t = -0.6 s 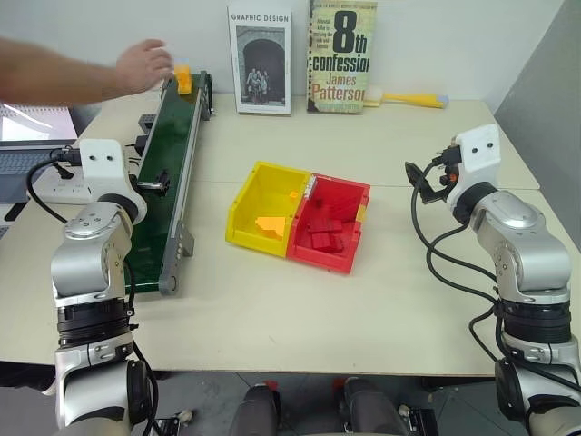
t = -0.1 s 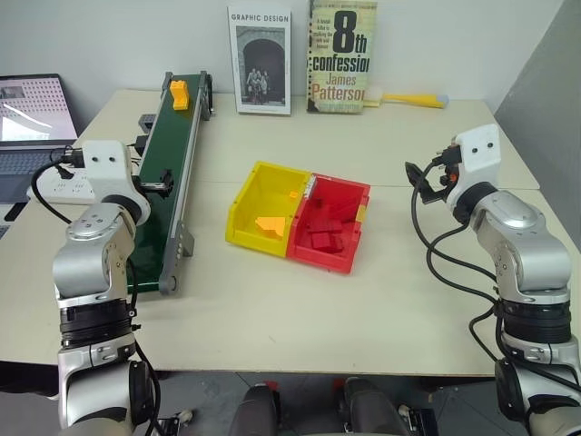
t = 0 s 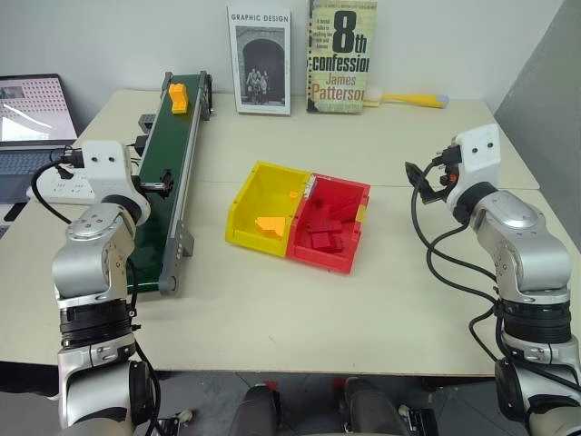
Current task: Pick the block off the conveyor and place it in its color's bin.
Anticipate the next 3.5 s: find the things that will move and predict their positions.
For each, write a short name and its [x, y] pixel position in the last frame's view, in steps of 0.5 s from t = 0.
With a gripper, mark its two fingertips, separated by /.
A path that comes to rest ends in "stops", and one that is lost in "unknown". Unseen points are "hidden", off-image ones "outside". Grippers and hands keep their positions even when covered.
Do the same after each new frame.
yellow toy block: [179, 98] [174, 118] [169, 139] [163, 160] [155, 184] [187, 177] [237, 183] [278, 205]
left gripper: [119, 171]/[168, 171] [119, 170]/[168, 170] [120, 169]/[169, 169] [123, 172]/[170, 172] [133, 182]/[171, 182] [174, 169]/[201, 171] [220, 164]/[251, 176] [242, 169]/[278, 193]
right gripper: [406, 163]/[458, 148] [375, 177]/[413, 151] [344, 191]/[367, 154] [324, 199]/[339, 155] [325, 199]/[340, 155] [335, 203]/[349, 158] [345, 207]/[360, 161] [350, 213]/[368, 165]

